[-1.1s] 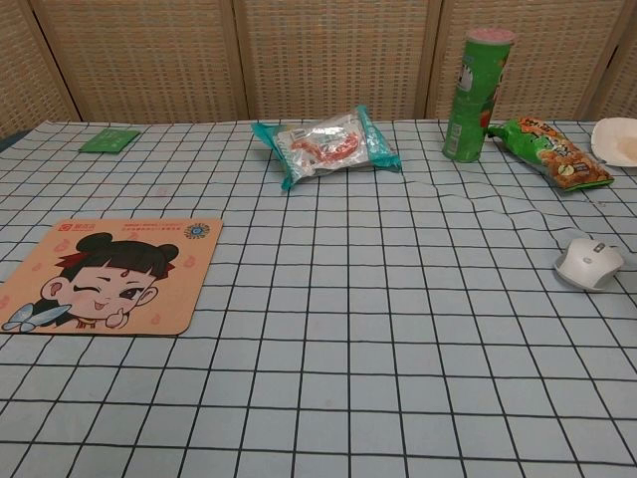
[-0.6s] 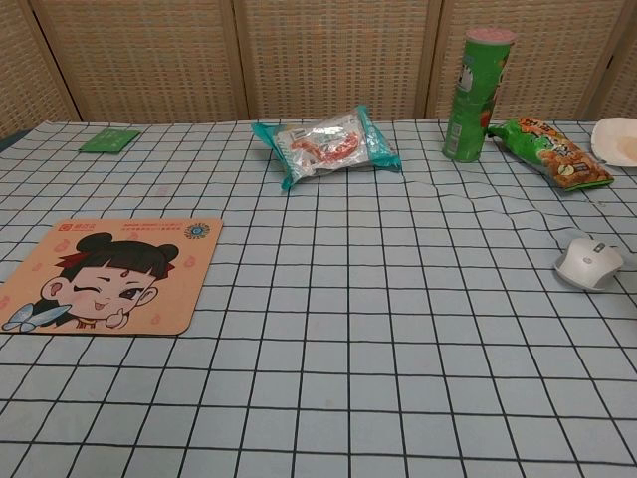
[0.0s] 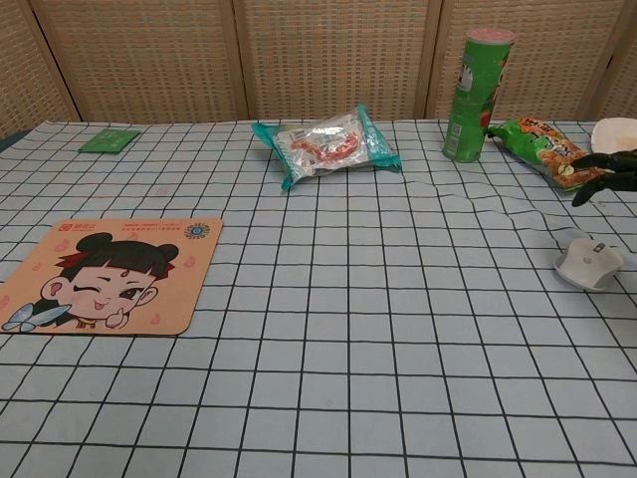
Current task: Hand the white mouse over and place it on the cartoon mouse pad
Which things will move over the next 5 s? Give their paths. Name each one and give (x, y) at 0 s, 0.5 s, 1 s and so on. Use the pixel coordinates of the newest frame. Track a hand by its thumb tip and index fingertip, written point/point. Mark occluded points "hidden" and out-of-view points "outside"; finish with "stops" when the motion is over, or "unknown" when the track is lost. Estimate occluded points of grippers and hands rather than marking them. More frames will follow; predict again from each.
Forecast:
white computer mouse: (589, 264) (589, 264) (589, 264) (581, 256) (510, 242) (414, 232) (358, 249) (328, 280) (327, 286) stops
right robot hand: (635, 267)/(574, 204) (619, 285)/(558, 223) (608, 290)/(555, 237) (595, 287)/(554, 246) (522, 271)/(485, 229) (429, 264)/(388, 224) (378, 277)/(332, 245) (355, 300)/(304, 279) (356, 306)/(301, 284) (385, 287)/(321, 253) (490, 242)/(440, 171)

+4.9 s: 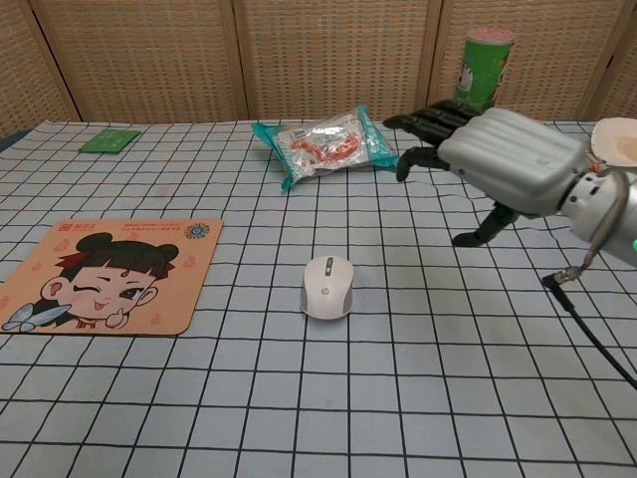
white computer mouse: (327, 287) (327, 287) (327, 287) (327, 287) (327, 287) (324, 286) (300, 270) (212, 245) (107, 252) (78, 272) (96, 279)
left robot hand: outside outside (56, 238)/(105, 128) (233, 262)/(321, 184) (277, 282)/(369, 231) (288, 294)/(362, 258) (271, 280)/(329, 254) (181, 253)/(242, 226) (73, 258)/(139, 234) (43, 279)/(112, 254) (57, 274)/(141, 239)
right robot hand: (454, 242)/(400, 179) (635, 241)/(601, 139) outside outside outside outside outside outside outside outside outside

